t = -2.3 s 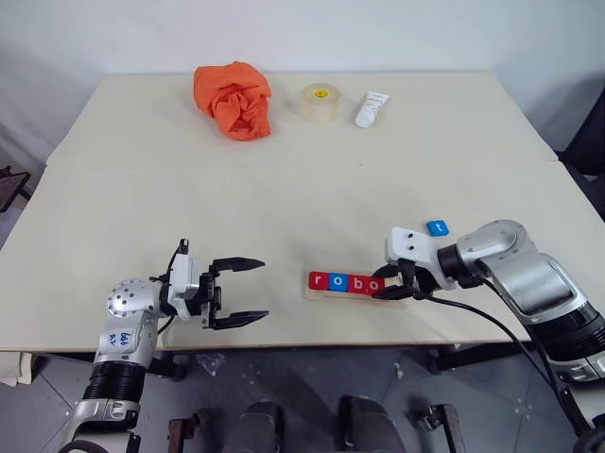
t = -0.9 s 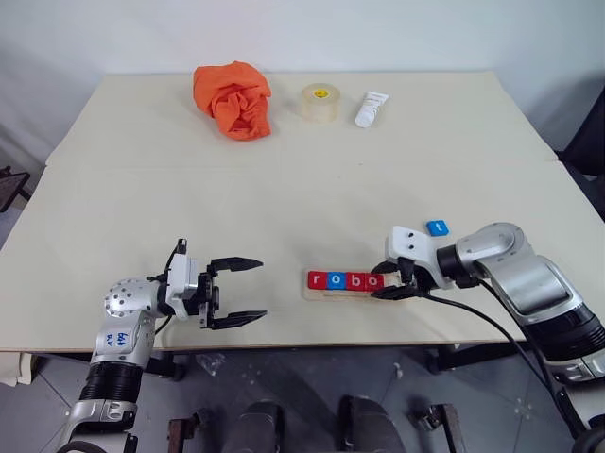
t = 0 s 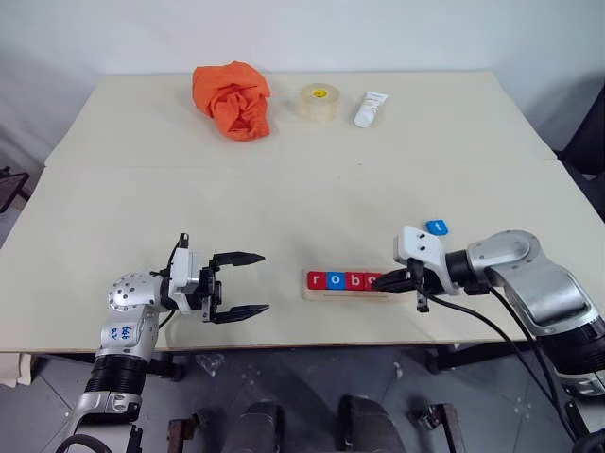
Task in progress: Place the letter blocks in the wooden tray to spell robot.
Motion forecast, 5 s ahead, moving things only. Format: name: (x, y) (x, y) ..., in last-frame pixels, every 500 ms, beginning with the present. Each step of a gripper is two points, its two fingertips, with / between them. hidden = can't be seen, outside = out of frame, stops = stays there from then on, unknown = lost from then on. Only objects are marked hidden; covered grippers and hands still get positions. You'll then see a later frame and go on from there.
blue t block: (438, 227) (438, 228) (442, 229) (443, 230) (439, 229) (438, 229) (439, 233) (439, 254) (429, 275) stops
right gripper: (373, 282)/(372, 287) (376, 280)/(374, 289) (429, 266)/(420, 289) (501, 254)/(477, 281) (491, 238)/(462, 257) (452, 223)/(427, 233) (442, 231)/(426, 236) (446, 252)/(427, 256) (441, 272)/(418, 283) (438, 263)/(421, 296) (425, 262)/(426, 290)

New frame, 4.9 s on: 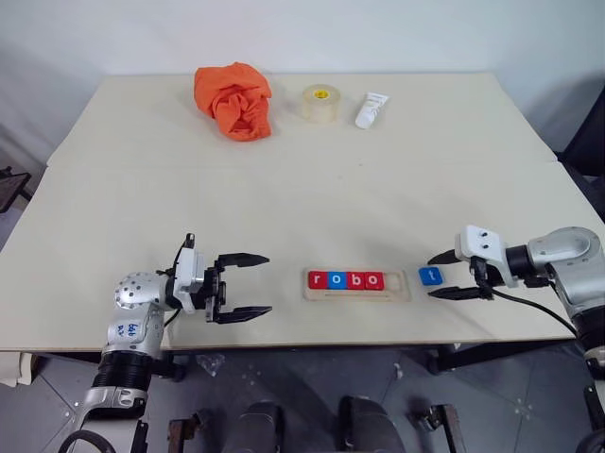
blue t block: (430, 276) (421, 265) (396, 281) (394, 278) (391, 274) (390, 273) (390, 273) (391, 274) stops
left gripper: (270, 260)/(272, 308) (270, 257)/(273, 304) (271, 257)/(275, 305) (269, 260)/(274, 307) (269, 260)/(274, 307) (269, 260)/(274, 307) (270, 259)/(274, 306) (269, 259)/(275, 307) (268, 259)/(274, 306) (267, 254)/(273, 301) (252, 244)/(262, 288)
right gripper: (426, 263)/(427, 293) (422, 256)/(420, 277) (397, 271)/(397, 293) (392, 269)/(395, 299) (395, 265)/(398, 286) (399, 265)/(400, 268) (392, 254)/(392, 261) (382, 241)/(382, 248) (379, 250)/(380, 252) (384, 252)/(385, 257) (415, 247)/(414, 269)

